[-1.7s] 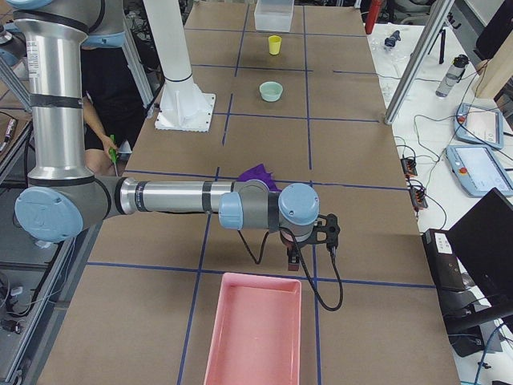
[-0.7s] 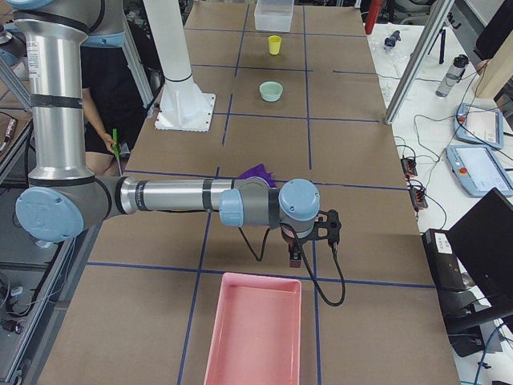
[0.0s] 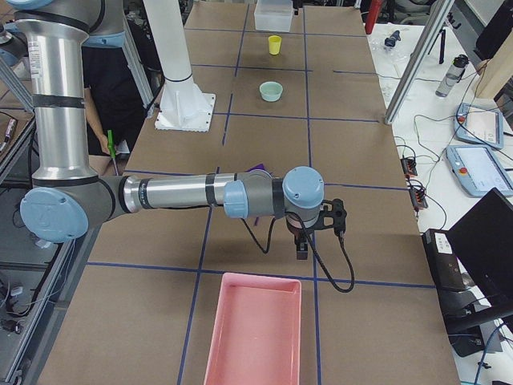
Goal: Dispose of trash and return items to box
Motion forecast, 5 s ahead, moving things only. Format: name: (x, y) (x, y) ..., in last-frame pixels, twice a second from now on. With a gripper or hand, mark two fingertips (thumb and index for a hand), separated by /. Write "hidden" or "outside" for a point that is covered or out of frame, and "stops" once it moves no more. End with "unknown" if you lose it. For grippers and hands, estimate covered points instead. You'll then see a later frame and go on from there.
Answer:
yellow cup: (274, 45) (274, 45) (274, 45) (274, 43) (275, 40) (275, 37) (276, 34) (278, 31) (286, 23) hidden hidden
robot's left gripper: (294, 10)/(291, 17) (281, 22)/(279, 29) (278, 28)/(277, 35) (275, 32)/(274, 39) (275, 37)/(274, 39) (273, 35)/(273, 35) (275, 26)/(275, 26) (279, 24)/(279, 24) (291, 12)/(291, 13) outside outside
robot's right gripper: (302, 222)/(303, 252) (302, 223)/(303, 252) (304, 221)/(304, 249) (305, 219)/(305, 248) (306, 218)/(306, 247) (308, 207)/(307, 235) (299, 188)/(297, 212) (285, 171)/(281, 191) (274, 170)/(268, 189) (267, 172)/(261, 190) (266, 171)/(262, 188)

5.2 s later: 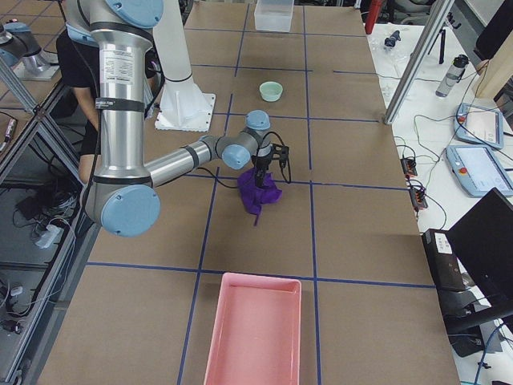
purple cloth: (258, 189) (258, 189) (260, 184) (261, 178) (265, 172) (279, 169) (283, 172) (286, 175) (285, 181) (283, 187) (282, 194)
yellow cup: hidden hidden hidden hidden hidden (273, 0) (272, 6) (271, 12) (272, 15) (273, 17) (273, 19)
hand on the right: outside outside outside outside outside (121, 131)/(122, 140) (117, 127)/(121, 140) (113, 123)/(121, 140) stops
robot's left gripper: outside outside outside outside outside outside outside (272, 6)/(272, 6) (274, 9)/(274, 9) (277, 8)/(275, 11) (281, 2)/(276, 8)
robot's right gripper: (267, 174)/(262, 190) (266, 178)/(262, 194) (263, 186)/(262, 188) (262, 176)/(262, 177) (272, 163)/(272, 164) (283, 160)/(283, 161) (288, 159)/(287, 161) (290, 163)/(290, 165) (290, 168)/(290, 169) (288, 174)/(288, 176) (285, 182)/(285, 184)

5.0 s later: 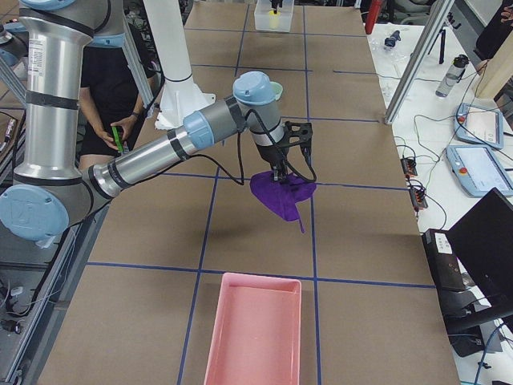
purple cloth: (282, 192) (278, 227) (275, 262) (268, 304) (264, 332) (261, 339) (259, 346) stops
robot's left gripper: (281, 2)/(275, 8) outside outside (293, 3)/(291, 9) (280, 26)/(279, 30) (272, 44)/(272, 48) (264, 61)/(265, 66) (266, 70)/(267, 77) (268, 75)/(269, 83) (267, 80)/(269, 85) (268, 83)/(268, 84)
robot's right gripper: (285, 181)/(285, 183) (283, 203)/(283, 205) (279, 244)/(280, 246) (270, 286)/(270, 288) (268, 323)/(269, 325) (264, 317)/(266, 338) (274, 285)/(273, 318) (282, 257)/(279, 288) (285, 241)/(283, 269) (285, 236)/(285, 265) (286, 234)/(286, 262)

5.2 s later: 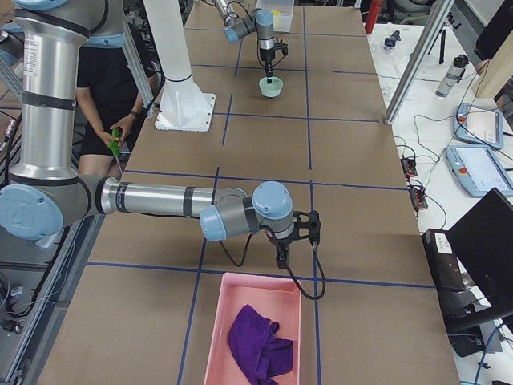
mint green bowl: (271, 87) (280, 67) (290, 48) (299, 29) hidden hidden hidden (279, 2) (279, 5) (279, 9) (279, 10)
robot's left gripper: (268, 79)/(268, 79) (281, 58)/(281, 58) (292, 42)/(292, 42) (300, 20)/(300, 20) outside outside outside outside outside outside outside
robot's right gripper: (286, 234)/(286, 262) (284, 231)/(284, 258) (280, 219)/(280, 246) (276, 222)/(276, 250) stops

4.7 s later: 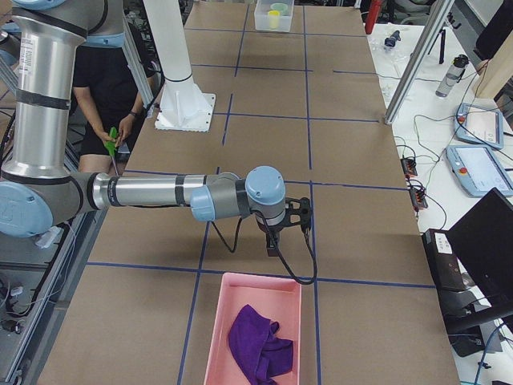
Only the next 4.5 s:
green-handled reacher tool: (112, 150) (112, 149) (112, 148) (116, 146) (119, 144) stops
robot's right gripper: (275, 222)/(275, 250) (275, 222)/(275, 250) (273, 225)/(272, 253) (272, 228)/(271, 256) stops

